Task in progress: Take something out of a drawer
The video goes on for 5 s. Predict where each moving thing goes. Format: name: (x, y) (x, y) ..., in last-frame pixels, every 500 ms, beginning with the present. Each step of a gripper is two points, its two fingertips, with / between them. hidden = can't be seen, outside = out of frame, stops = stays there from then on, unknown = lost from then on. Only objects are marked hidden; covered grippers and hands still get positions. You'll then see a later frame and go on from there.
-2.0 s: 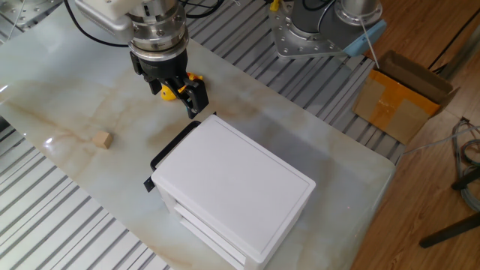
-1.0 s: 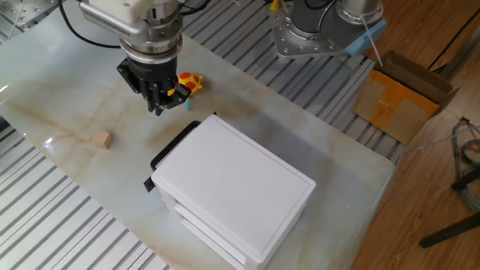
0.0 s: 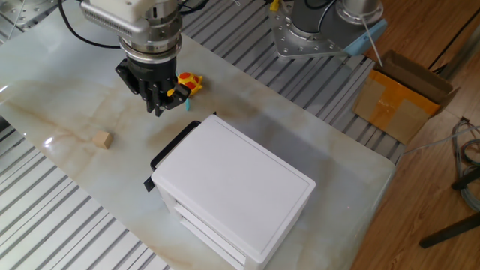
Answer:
white drawer with black handle: (225, 187) (225, 187) (225, 187) (225, 187) (225, 187) (225, 187) (225, 187) (225, 187) (225, 187) (222, 185) (215, 178)
gripper: (161, 112)/(151, 107) (178, 124)/(157, 114) (195, 123)/(172, 113) (196, 118)/(172, 109) (191, 122)/(167, 112) (183, 132)/(160, 122) (179, 137)/(157, 128) (179, 141)/(157, 132) (178, 141)/(156, 133) (175, 137)/(154, 129) (174, 130)/(152, 122)

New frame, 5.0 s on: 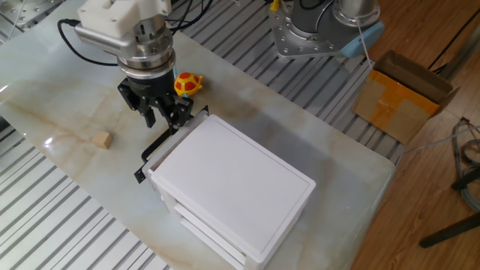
white drawer with black handle: (215, 178) (211, 176) (211, 176) (211, 176) (211, 176) (211, 176) (211, 176) (211, 176) (202, 167) (193, 160) (191, 158)
gripper: (174, 131)/(152, 123) (174, 126)/(152, 119) (179, 121)/(156, 113) (184, 107)/(161, 99) (179, 103)/(179, 103) (183, 112)/(182, 111) (183, 130)/(183, 130) (185, 138)/(185, 138) (180, 135)/(179, 134) (170, 119)/(169, 118) (178, 117)/(177, 117)

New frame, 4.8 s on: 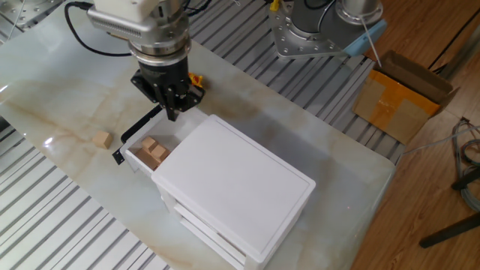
white drawer with black handle: (191, 158) (191, 158) (188, 157) (184, 154) (181, 150) stops
white plastic cabinet: (233, 193) (233, 193) (231, 190) (228, 185) (227, 181) stops
gripper: (174, 116)/(173, 116) (178, 119)/(178, 119) (170, 125)/(170, 125) (157, 119)/(157, 119) (154, 110)/(154, 110) (162, 111)/(161, 111) (172, 114)/(171, 114) (170, 116)/(170, 116) (171, 116)/(171, 116) (167, 114)/(167, 114) (151, 110)/(151, 110)

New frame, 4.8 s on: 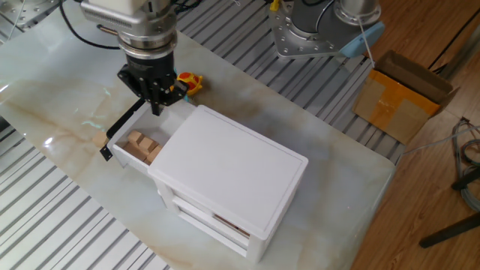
white drawer with black handle: (181, 150) (173, 145) (164, 140) (160, 138) stops
white plastic cabinet: (227, 181) (225, 177) (223, 173) stops
wooden block: (158, 155) (150, 152) (142, 149) (138, 147) stops
gripper: (159, 111)/(159, 111) (144, 107)/(143, 107) (137, 102)/(136, 102) (133, 98)/(133, 98) (152, 102)/(131, 97) (162, 100)/(133, 92) (159, 108)/(132, 100) (165, 116)/(141, 107) (162, 127)/(137, 118) (157, 132)/(131, 123) (157, 139)/(131, 130)

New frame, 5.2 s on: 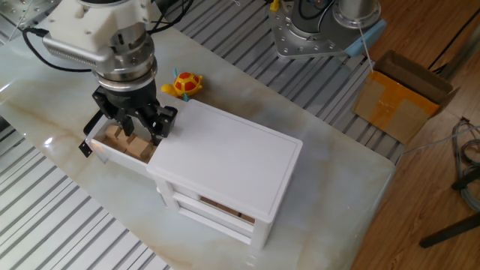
wooden block: (138, 147) (138, 147) (139, 147) (150, 130) (154, 122) (156, 117) (155, 106) (149, 94) (140, 80) (131, 66) (114, 62)
gripper: (157, 140)/(131, 131) (156, 145)/(130, 135) (146, 148)/(138, 145) (150, 133)/(149, 133) (156, 109)/(156, 109) (160, 110)/(160, 110) (160, 106)/(159, 106) (153, 88)/(152, 88) (142, 77)/(142, 77) (134, 62)/(134, 62) (119, 62)/(118, 62)

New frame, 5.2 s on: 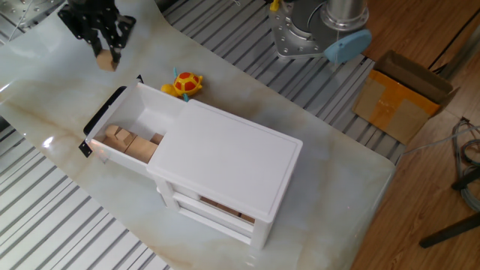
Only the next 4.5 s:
wooden block: (107, 61) (101, 62) (90, 82) (84, 92) (83, 99) (86, 110) (90, 114) stops
gripper: (110, 58)/(109, 57) (102, 59)/(102, 59) (92, 79)/(92, 78) (87, 87)/(86, 86) (85, 99)/(85, 99) (88, 109)/(87, 109) (94, 113)/(92, 112) (107, 114)/(81, 108) (108, 112)/(79, 106) (106, 103)/(80, 97)

